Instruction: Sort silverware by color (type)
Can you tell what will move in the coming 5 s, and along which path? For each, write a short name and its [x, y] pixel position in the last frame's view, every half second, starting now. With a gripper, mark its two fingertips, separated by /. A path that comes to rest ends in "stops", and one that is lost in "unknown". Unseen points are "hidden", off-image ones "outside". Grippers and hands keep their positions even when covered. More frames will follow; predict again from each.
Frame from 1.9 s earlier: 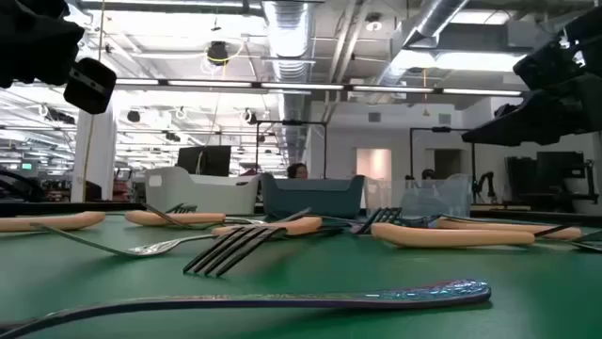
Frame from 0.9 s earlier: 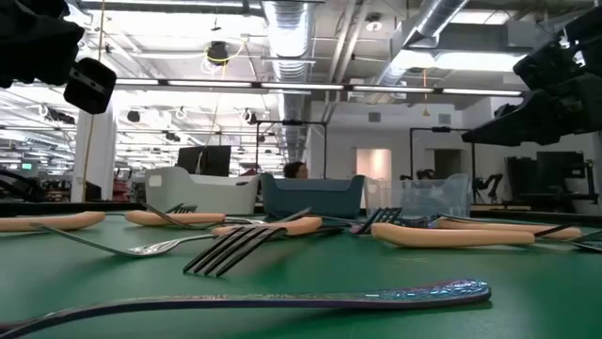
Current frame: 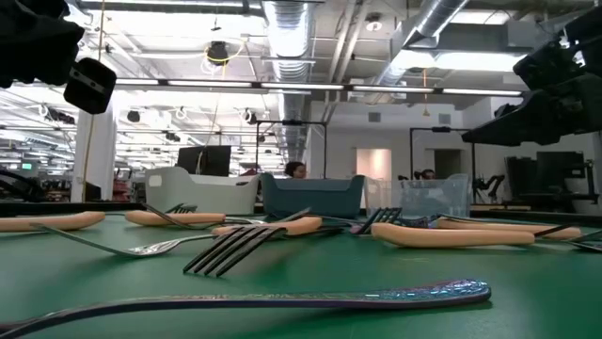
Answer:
robot's left gripper: [74, 34]/[74, 34] [113, 46]/[113, 46] [117, 48]/[117, 48] [143, 48]/[143, 48] [149, 63]/[149, 63] [151, 70]/[151, 70] [147, 45]/[147, 43] outside outside outside outside
robot's right gripper: [472, 139]/[462, 142] [472, 139]/[462, 142] [472, 139]/[462, 142] [464, 138]/[459, 141] [459, 90]/[456, 116] [459, 97]/[458, 124] [457, 45]/[451, 73] [454, 9]/[450, 39] [456, 85]/[470, 106] [467, 166]/[489, 175] [478, 215]/[502, 216]

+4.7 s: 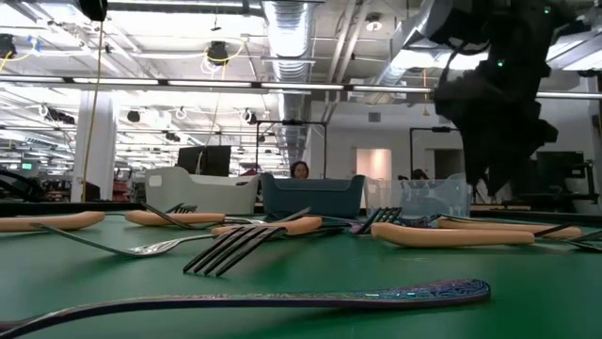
peach-handled fork: [504, 226] [504, 226] [504, 225] [455, 190] [392, 162] [336, 126] [316, 95] [318, 114] [311, 152] hidden hidden
peach-handled fork: [546, 231] [542, 229] [539, 226] [524, 201] [539, 212] [538, 221] stops
dark blue plastic bin: [312, 197] [312, 197] [312, 197] [312, 197] [312, 197] [312, 197] [312, 197] [312, 197] [312, 197] [319, 197] [325, 197]
clear plastic bin: [418, 198] [418, 198] [418, 198] [418, 198] [418, 198] [418, 198] [418, 198] [418, 198] [418, 198] [425, 198] [432, 198]
robot's left gripper: outside outside outside outside outside outside outside [151, 2]/outside [151, 5]/outside stops
robot's right gripper: [470, 185]/[493, 191] [486, 236]/[510, 233] [505, 243]/[509, 242] [452, 196]/[455, 196] [391, 163]/[394, 164] [315, 120]/[318, 122] [308, 87]/[310, 87] [301, 120]/[302, 120] [307, 151]/[308, 151] [314, 172]/[315, 172] [318, 199]/[320, 199]

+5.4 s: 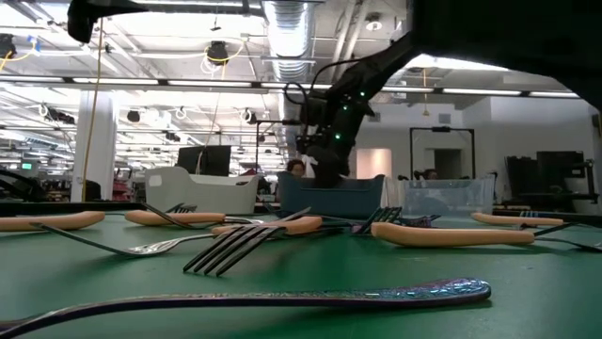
dark blue plastic bin: [330, 197] [329, 197] [327, 197] [327, 197] [327, 197] [325, 197] [319, 197] [313, 197] stops
clear plastic bin: [438, 198] [438, 198] [436, 198] [436, 198] [436, 198] [433, 197] [426, 197] [420, 197] stops
robot's right gripper: [313, 203]/[316, 204] [296, 177]/[304, 179] [318, 167]/[326, 166] [388, 132]/[398, 132] [418, 170]/[428, 170] [391, 198]/[401, 199] [365, 181]/[375, 183] [360, 148]/[369, 151] [334, 150]/[335, 153] [342, 194]/[343, 195] [319, 183]/[322, 184]

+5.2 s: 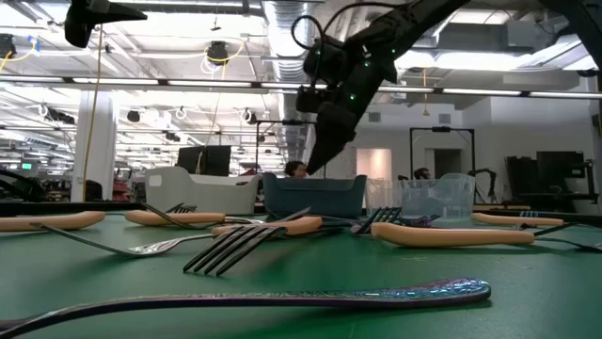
robot's left gripper: [148, 17]/outside [148, 18]/outside [148, 20]/outside [148, 20]/outside [147, 22]/outside [147, 22]/outside [147, 23]/outside [146, 25]/[152, 2] [146, 25]/[152, 2] [147, 21]/outside [125, 76]/[123, 59]
robot's right gripper: [307, 172]/[308, 173] [283, 188]/[285, 188] [281, 182]/[284, 182] [275, 176]/[278, 176] [279, 182]/[282, 181] [302, 178]/[304, 179] [314, 211]/[315, 212] [322, 198]/[323, 199] [355, 100]/[358, 104] [436, 77]/[443, 80] [468, 129]/[479, 133]

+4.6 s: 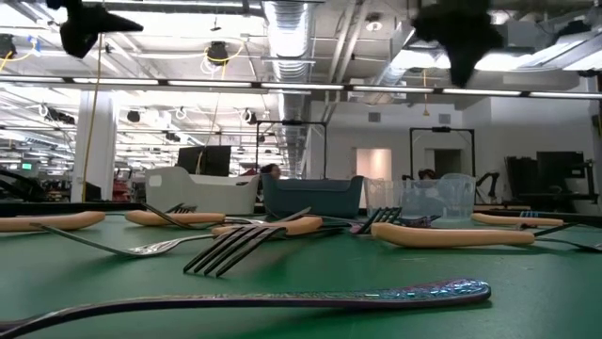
teal-handled fork: [111, 214] [111, 214] [111, 214] [111, 214] [111, 214] [115, 210] [137, 192] hidden hidden hidden hidden
robot's left gripper: [144, 29]/[144, 4] [124, 87]/[123, 73] [116, 134]/[112, 127] [132, 179]/[130, 175] [123, 225]/[119, 229] [120, 227]/[120, 228] [167, 195]/[167, 194] [274, 74]/[274, 74] outside outside outside
robot's right gripper: [456, 87]/[464, 89] [459, 128]/[469, 133] [450, 128]/[459, 134] [448, 129]/[455, 134] [448, 129]/[455, 134] [448, 129]/[455, 134] [417, 114]/[424, 121] [336, 34]/[340, 48] outside/[322, 2] outside outside

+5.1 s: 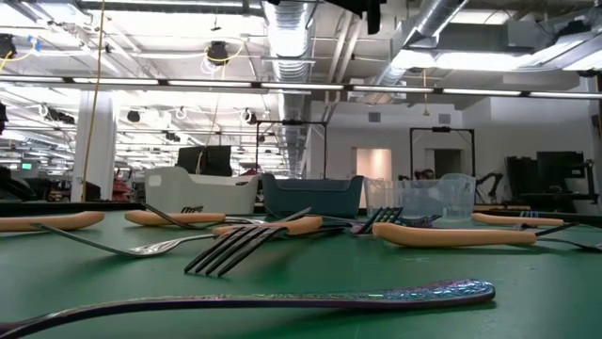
teal-handled fork: hidden [323, 4] [311, 16] [250, 63] [219, 114] [209, 134] [204, 144] [199, 155] hidden hidden hidden
robot's right gripper: outside outside [310, 16]/[310, 16] [239, 55]/[239, 55] [194, 104]/[194, 104] [212, 147]/[212, 147] [200, 137]/[200, 137] [202, 161]/[202, 161] [202, 163]/[203, 159] [210, 156]/[213, 151] [208, 56]/[209, 59]

